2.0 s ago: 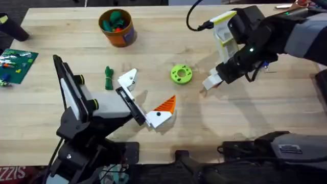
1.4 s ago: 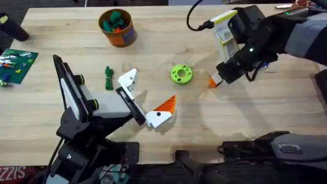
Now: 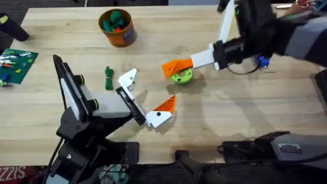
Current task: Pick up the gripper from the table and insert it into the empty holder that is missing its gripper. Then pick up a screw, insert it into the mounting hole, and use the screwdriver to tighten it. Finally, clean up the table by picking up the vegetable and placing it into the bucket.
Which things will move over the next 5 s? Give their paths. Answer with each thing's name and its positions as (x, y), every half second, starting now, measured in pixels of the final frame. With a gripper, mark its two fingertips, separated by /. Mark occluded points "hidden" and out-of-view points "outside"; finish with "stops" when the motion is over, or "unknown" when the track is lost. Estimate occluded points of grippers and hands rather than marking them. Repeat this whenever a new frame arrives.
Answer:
orange gripper finger: (175, 68) (167, 77) (157, 77) (152, 78) (150, 78) (148, 78) (146, 78) (144, 78) (141, 78) (143, 81) (141, 80)
right gripper: (170, 66)/(172, 70) (166, 76)/(168, 79) (156, 75)/(158, 79) (152, 75)/(154, 79) (151, 75)/(153, 79) (149, 75)/(151, 79) (146, 75)/(148, 79) (143, 75)/(145, 79) (139, 74)/(142, 78) (139, 77)/(142, 81) (136, 76)/(139, 80)

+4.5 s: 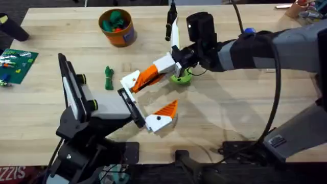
orange gripper finger: (143, 81) (141, 80) (138, 79) (141, 80) (148, 83) (150, 84) (150, 84) (150, 84) (150, 84) (147, 83) (144, 81)
left gripper: (139, 71)/(177, 100) (136, 70)/(175, 96) (133, 68)/(173, 93) (144, 72)/(174, 97) (164, 79)/(180, 108) (166, 81)/(181, 110) (166, 81)/(181, 110) (166, 81)/(181, 110) (165, 80)/(180, 109) (162, 77)/(179, 106) (158, 73)/(177, 101)
right gripper: (139, 77)/(142, 81) (136, 76)/(139, 80) (132, 75)/(136, 80) (129, 75)/(137, 82) (135, 71)/(145, 80) (147, 66)/(150, 75) (151, 73)/(154, 83) (154, 79)/(156, 86) (152, 81)/(154, 84) (147, 78)/(150, 82) (143, 76)/(146, 80)

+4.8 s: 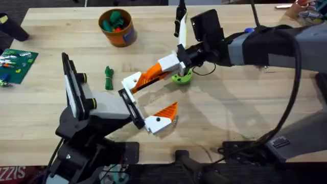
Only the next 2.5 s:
left gripper: (159, 74)/(177, 102) (158, 73)/(177, 101) (154, 69)/(174, 96) (155, 71)/(175, 98) (159, 74)/(177, 103) (165, 79)/(180, 108)
right gripper: (144, 76)/(147, 80) (142, 77)/(145, 81) (137, 75)/(140, 79) (137, 76)/(140, 80) (139, 79)/(142, 83) (143, 83)/(146, 86)

